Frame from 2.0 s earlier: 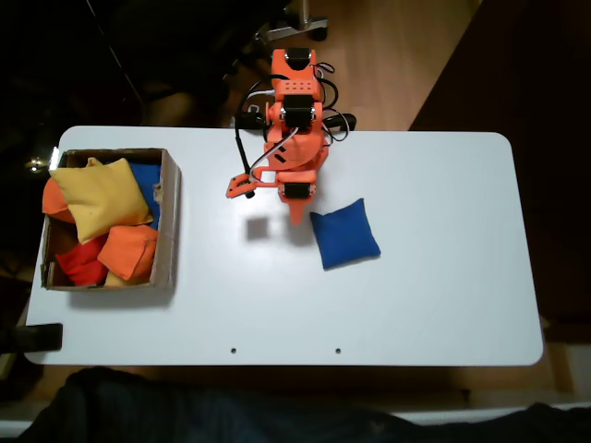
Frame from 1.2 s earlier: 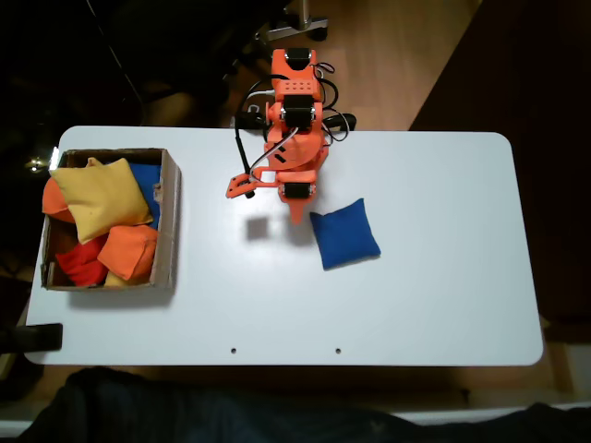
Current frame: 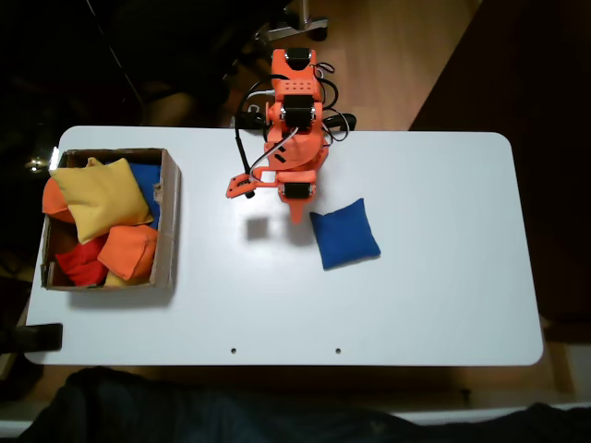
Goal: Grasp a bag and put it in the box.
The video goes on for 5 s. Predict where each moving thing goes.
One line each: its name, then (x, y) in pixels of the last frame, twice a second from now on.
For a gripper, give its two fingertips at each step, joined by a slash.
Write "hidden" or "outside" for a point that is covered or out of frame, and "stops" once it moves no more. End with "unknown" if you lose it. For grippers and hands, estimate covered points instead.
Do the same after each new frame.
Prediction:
gripper: (298, 223)/(298, 223) (298, 223)/(298, 223) (298, 223)/(298, 223) (298, 223)/(298, 223) (298, 223)/(298, 223) (299, 223)/(299, 223) (299, 223)/(299, 223) (299, 227)/(299, 227) (303, 231)/(303, 231) (314, 235)/(314, 235) (331, 226)/(331, 226)

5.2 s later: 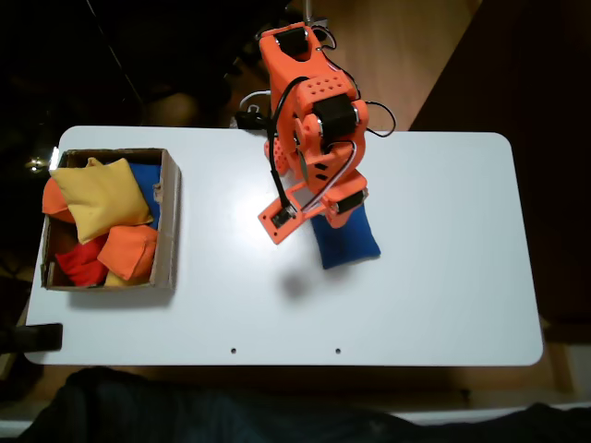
gripper: (336, 224)/(336, 224) (343, 226)/(343, 226) (348, 233)/(348, 233) (352, 225)/(352, 226) (351, 218)/(357, 221) (347, 213)/(361, 222) (337, 208)/(366, 227) (333, 201)/(368, 225) (331, 199)/(367, 221) (329, 199)/(368, 223) (328, 200)/(374, 230)

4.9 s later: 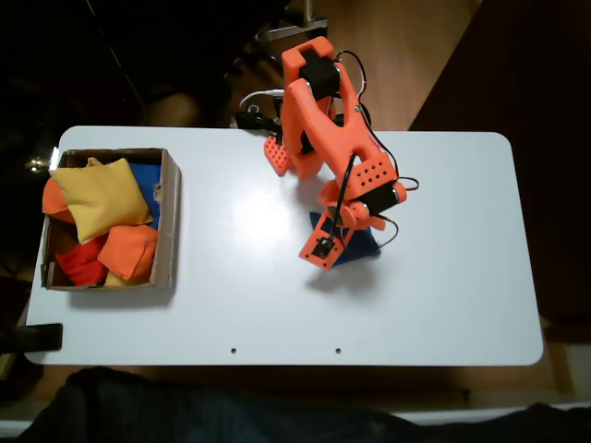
blue bean bag: (344, 234) (344, 234) (344, 234) (345, 235) (345, 235) (332, 233) (325, 232) (325, 232) (326, 232) (332, 234) (337, 239)
gripper: (328, 199)/(374, 229) (325, 200)/(369, 229) (322, 203)/(364, 234) (324, 211)/(365, 243) (327, 217)/(363, 243) (327, 217)/(349, 232) (328, 220)/(339, 227) (330, 222)/(334, 225) (334, 224)/(336, 226) (340, 228)/(341, 228) (339, 233)/(339, 233)

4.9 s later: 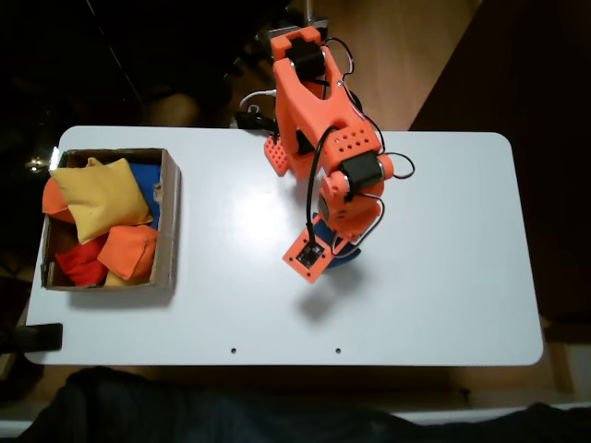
gripper: (339, 231)/(339, 232) (336, 232)/(336, 232) (322, 239)/(322, 239) (327, 237)/(327, 237) (344, 231)/(344, 231) (343, 230)/(350, 235) (337, 225)/(363, 251) (333, 219)/(365, 253) (329, 219)/(362, 250) (329, 223)/(363, 254) (327, 224)/(360, 254)

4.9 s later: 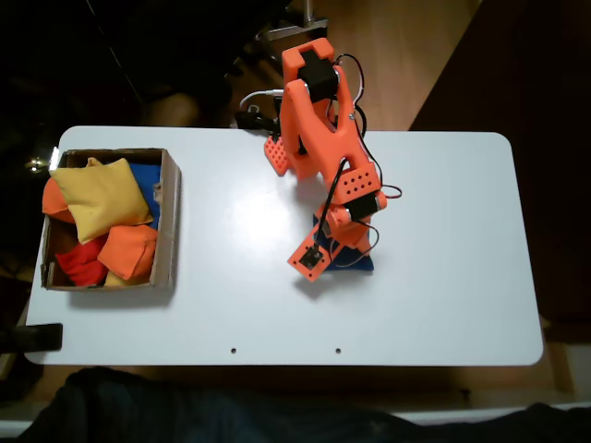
blue bean bag: (343, 243) (342, 242) (337, 239) (335, 237) (333, 235) (332, 236) (331, 237) (325, 239) (306, 237) (262, 224) (212, 212)
gripper: (328, 223)/(360, 254) (328, 228)/(348, 246) (331, 229)/(335, 233) (332, 227)/(335, 230) (334, 226)/(336, 227) (336, 224)/(337, 225) (336, 227)/(337, 228) (327, 231)/(328, 233) (309, 229)/(309, 231) (270, 219)/(270, 220) (214, 201)/(214, 202)

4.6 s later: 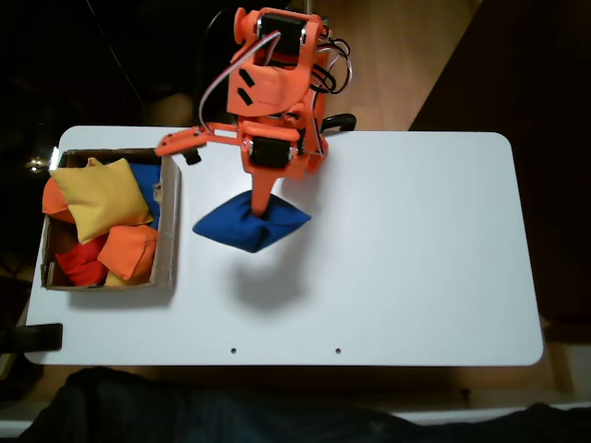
blue bean bag: (252, 221) (202, 210) (151, 199) (101, 188) (80, 198) (67, 205) (68, 210) (69, 214) (72, 229) (76, 247) (76, 247)
gripper: (258, 215)/(258, 216) (204, 197)/(203, 198) (152, 184)/(150, 184) (111, 188)/(109, 188) (89, 199)/(87, 200) (69, 207)/(67, 207) (71, 215)/(69, 215) (71, 216)/(69, 217) (76, 217)/(62, 221) (93, 223)/(61, 233) (100, 223)/(49, 238)

